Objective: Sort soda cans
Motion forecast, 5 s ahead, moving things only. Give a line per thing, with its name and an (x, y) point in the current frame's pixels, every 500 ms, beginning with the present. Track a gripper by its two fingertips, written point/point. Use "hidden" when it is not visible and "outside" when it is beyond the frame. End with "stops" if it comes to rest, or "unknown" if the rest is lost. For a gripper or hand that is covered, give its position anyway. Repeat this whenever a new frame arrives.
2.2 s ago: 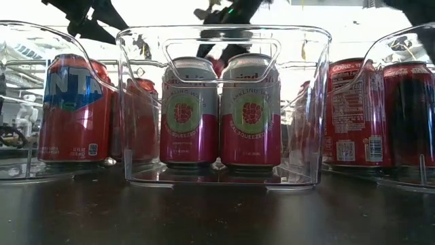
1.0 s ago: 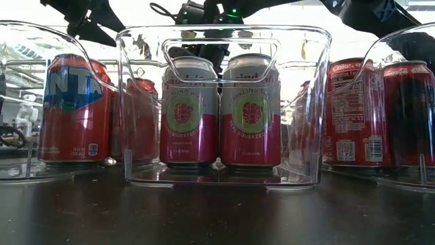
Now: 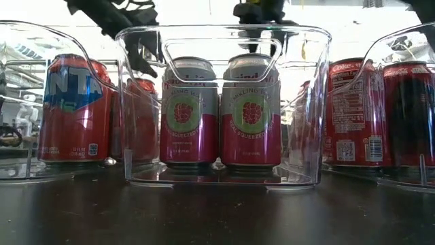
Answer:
red Fanta can with blue label: hidden hidden hidden hidden hidden hidden hidden (108, 37) (60, 38) (31, 51) (36, 73)
red Fanta can with blue label: (75, 111) (75, 111) (75, 111) (75, 111) (75, 111) (75, 111) (75, 111) (75, 111) (75, 111) (79, 111) (88, 111)
robot's left gripper: (157, 76)/(170, 61) (180, 76)/(196, 62) (183, 97)/(203, 86) (186, 107)/(207, 97) (179, 124)/(199, 120) (181, 126)/(201, 122) (181, 120)/(196, 117) (142, 56)/(159, 47) (62, 38)/(77, 20) (21, 51)/(33, 31) (46, 69)/(62, 51)
robot's right gripper: (249, 58)/(268, 62) (301, 60)/(325, 74) (318, 57)/(343, 75) (318, 57)/(342, 75) (313, 53)/(337, 72) (313, 53)/(337, 72) (313, 53)/(337, 72) (313, 54)/(336, 73) (303, 52)/(325, 72) (291, 43)/(314, 68) (293, 44)/(316, 70)

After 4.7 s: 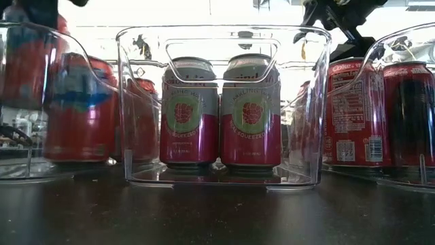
red Fanta can with blue label: (33, 60) (39, 82) (44, 104) (51, 108) (50, 111) stops
red Fanta can with blue label: (81, 111) (93, 111) (104, 112) (109, 112) (107, 112) stops
robot's left gripper: (34, 62)/(47, 44) (53, 78)/(71, 62) (56, 102)/(74, 98) (64, 102)/(76, 99) (71, 100)/(85, 99) (58, 78)/(63, 73) (77, 40)/(57, 27) outside (130, 35)/(107, 8) (118, 59)/(98, 36) (115, 66)/(90, 40)
robot's right gripper: (292, 44)/(314, 69) (294, 43)/(317, 69) (297, 39)/(319, 66) (300, 34)/(320, 63) (300, 34)/(320, 63) (318, 21)/(331, 59) (325, 21)/(335, 59) (328, 21)/(332, 58) stops

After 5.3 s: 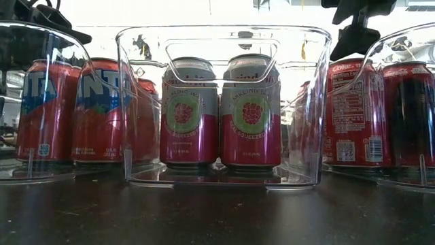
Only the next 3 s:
robot's right gripper: (331, 24)/(330, 59) (336, 60)/(333, 71) (342, 57)/(335, 71) (358, 71)/(344, 89) (360, 42)/(338, 65) stops

